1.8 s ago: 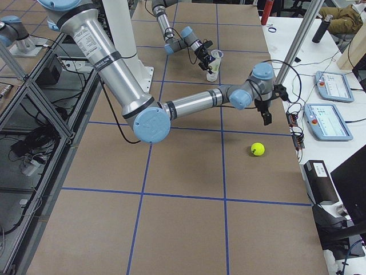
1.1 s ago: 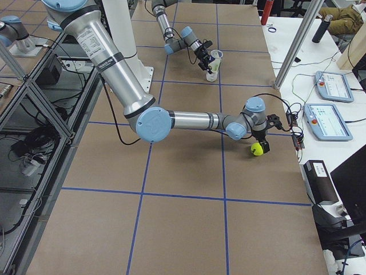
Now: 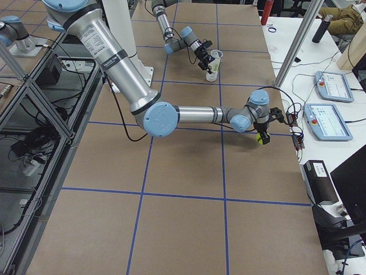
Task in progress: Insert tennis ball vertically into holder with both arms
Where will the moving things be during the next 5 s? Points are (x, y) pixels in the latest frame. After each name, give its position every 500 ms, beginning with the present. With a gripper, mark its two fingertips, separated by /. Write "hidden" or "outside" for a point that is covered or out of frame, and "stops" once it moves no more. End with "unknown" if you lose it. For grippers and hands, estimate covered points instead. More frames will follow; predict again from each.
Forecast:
yellow tennis ball: (262, 138) (250, 108) (237, 78) (224, 48) (221, 49) (219, 51) (217, 53) (217, 53) (216, 55) (214, 64) (213, 73)
robot's right gripper: (259, 137)/(264, 145) (259, 87)/(260, 97) (236, 50)/(234, 59) (223, 43)/(221, 52) (219, 45)/(217, 53) (218, 42)/(215, 54) (218, 40)/(215, 52) (219, 42)/(218, 48) (218, 48)/(218, 48) (216, 54)/(216, 54) (219, 50)/(219, 50)

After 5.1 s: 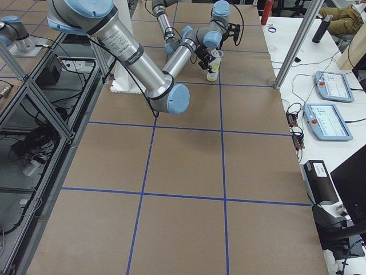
robot's left gripper: (216, 68)/(210, 73) (217, 67)/(210, 73) (217, 66)/(209, 72) (213, 62)/(205, 68) (208, 62)/(200, 68) (198, 50)/(189, 53) (209, 27)/(202, 32) (221, 7)/(218, 14) outside/(224, 1) outside outside/(206, 2)
robot's right gripper: (220, 49)/(220, 49) (222, 44)/(221, 49) (225, 37)/(223, 51) (227, 36)/(224, 50) (229, 35)/(226, 49) (232, 39)/(229, 53) (237, 68)/(236, 83) (233, 111)/(236, 127) (218, 150)/(224, 167) (206, 169)/(211, 188) (205, 169)/(207, 189)

